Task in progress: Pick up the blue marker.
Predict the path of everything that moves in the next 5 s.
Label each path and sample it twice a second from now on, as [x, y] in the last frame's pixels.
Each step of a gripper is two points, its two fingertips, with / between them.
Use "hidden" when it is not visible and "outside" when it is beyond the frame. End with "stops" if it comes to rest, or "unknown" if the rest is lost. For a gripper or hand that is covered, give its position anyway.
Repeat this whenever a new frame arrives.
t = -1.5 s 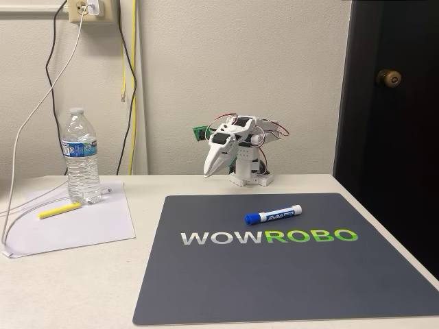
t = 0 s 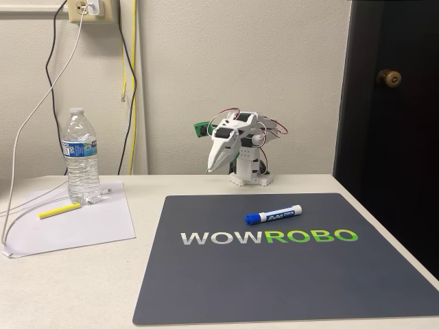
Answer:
white robot gripper: [210, 172]/[209, 169] [212, 162]/[211, 160] [227, 169]/[225, 168] [246, 179]/[243, 179] [258, 193]/[256, 193] [264, 197]/[266, 198] [271, 202]/[275, 203] [272, 205]/[281, 209] [270, 206]/[281, 211] [269, 213]/[280, 218] [268, 213]/[277, 219]

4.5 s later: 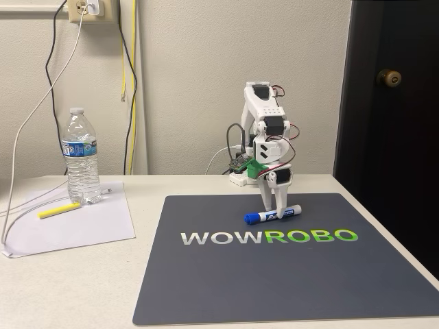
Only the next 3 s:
blue Expo marker: [273, 215] [273, 214] [272, 204] [271, 187] [270, 171] [267, 137] [263, 99]
white robot gripper: [269, 213]/[280, 218] [268, 213]/[277, 219] [268, 204]/[276, 209] [268, 188]/[274, 191] [268, 172]/[273, 174] [265, 140]/[268, 136] [261, 104]/[263, 95]

